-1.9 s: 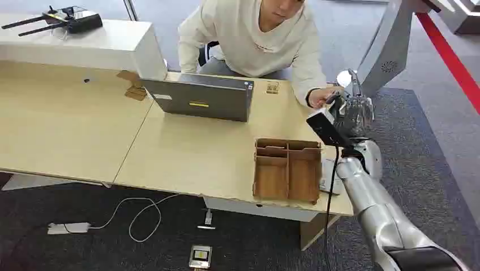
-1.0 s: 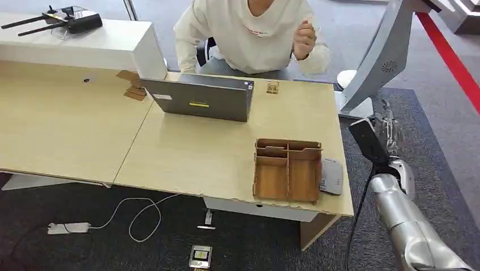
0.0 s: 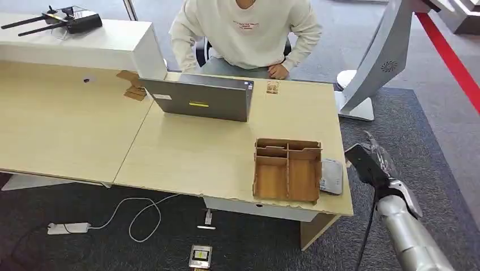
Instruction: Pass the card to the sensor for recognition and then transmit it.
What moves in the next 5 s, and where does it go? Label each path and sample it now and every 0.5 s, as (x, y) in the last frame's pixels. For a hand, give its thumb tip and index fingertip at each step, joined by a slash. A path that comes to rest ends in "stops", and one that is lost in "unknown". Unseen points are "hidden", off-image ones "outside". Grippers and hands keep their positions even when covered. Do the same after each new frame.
small printed wooden card: (352, 162) (356, 171) hidden hidden hidden hidden hidden hidden (315, 100) (301, 96) (287, 92)
robot hand: (353, 156)/(360, 149) (358, 165)/(365, 159) (345, 169)/(353, 162) (330, 170)/(337, 162) (327, 171)/(332, 162) (331, 162)/(339, 155) (326, 139)/(333, 132) (321, 116)/(327, 108) (318, 99)/(326, 90) (326, 110)/(343, 89) (334, 120)/(360, 87)
human hand on the right: (270, 70)/(271, 76) (270, 70)/(271, 76) (270, 70)/(271, 76) (270, 70)/(271, 76) (270, 70)/(271, 76) (273, 72)/(274, 78) (288, 81)/(292, 85) (303, 89)/(309, 93) (310, 93)/(317, 96) (284, 77)/(289, 82) (258, 61)/(260, 68)

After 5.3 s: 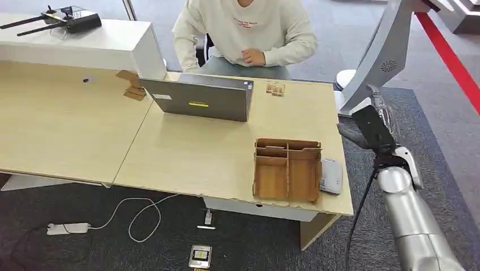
robot hand: (338, 127)/(370, 87) (334, 144)/(357, 104) (322, 156)/(341, 116) (306, 163)/(322, 123) (295, 166)/(310, 127) (305, 159)/(322, 122) (305, 161)/(321, 125) (311, 151)/(320, 137) (313, 149)/(321, 139) (360, 90)/(374, 81) (356, 77)/(375, 60)

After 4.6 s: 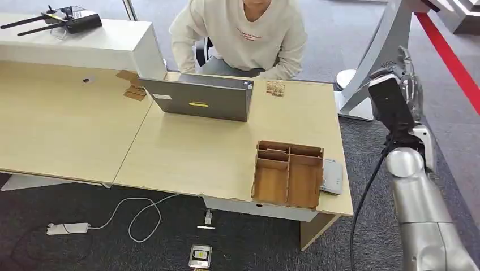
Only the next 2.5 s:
brown wooden card: hidden hidden (325, 86) (310, 87) (303, 104) (309, 143)
robot hand: (371, 76)/(387, 67) (352, 77)/(372, 58) (338, 79)/(362, 54) (343, 87)/(376, 64) (363, 131)/(401, 111) (404, 230)/(440, 214)
human hand on the right: outside outside (326, 82)/(330, 87) (310, 82)/(312, 88) (300, 99)/(304, 105) (298, 143)/(308, 145)

